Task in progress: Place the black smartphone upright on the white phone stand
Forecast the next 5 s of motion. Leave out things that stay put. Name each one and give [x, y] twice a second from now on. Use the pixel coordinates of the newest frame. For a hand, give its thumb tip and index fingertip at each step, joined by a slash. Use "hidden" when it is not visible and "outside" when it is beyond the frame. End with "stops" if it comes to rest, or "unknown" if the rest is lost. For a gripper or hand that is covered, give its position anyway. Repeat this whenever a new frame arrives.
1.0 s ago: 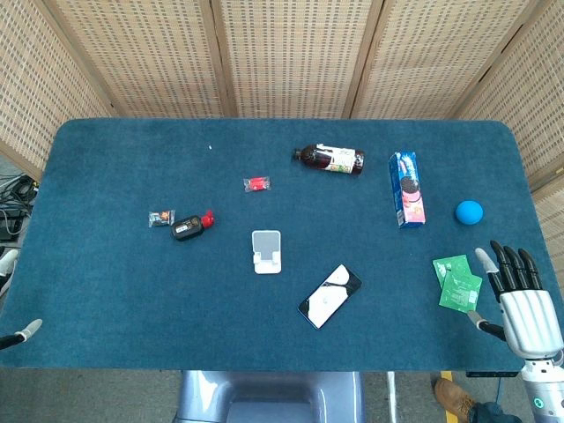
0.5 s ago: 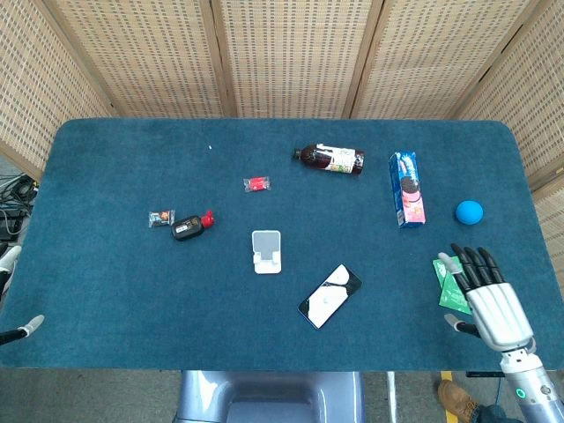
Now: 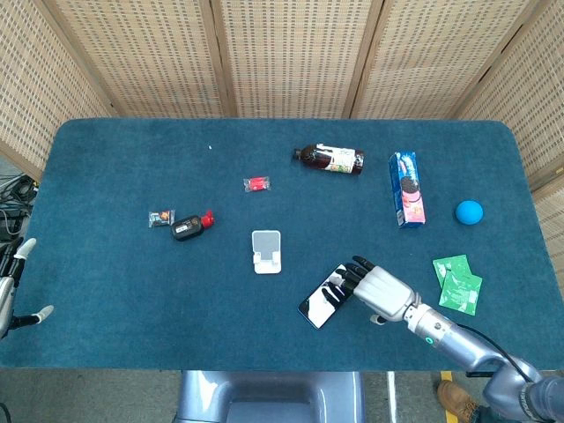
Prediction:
black smartphone: [330, 296] [330, 296] [331, 298] [333, 301] [320, 285] [293, 248] [281, 235] [276, 235] [268, 234] [265, 233] [261, 231]
right robot hand: [372, 319]/[337, 285] [356, 321]/[313, 290] [350, 319]/[309, 292] [345, 317]/[309, 292] [328, 305]/[293, 281] [314, 255]/[265, 255] [301, 232]/[257, 234] [295, 231]/[253, 233] [287, 230]/[247, 233] [286, 231]/[239, 236] [291, 236]/[224, 248]

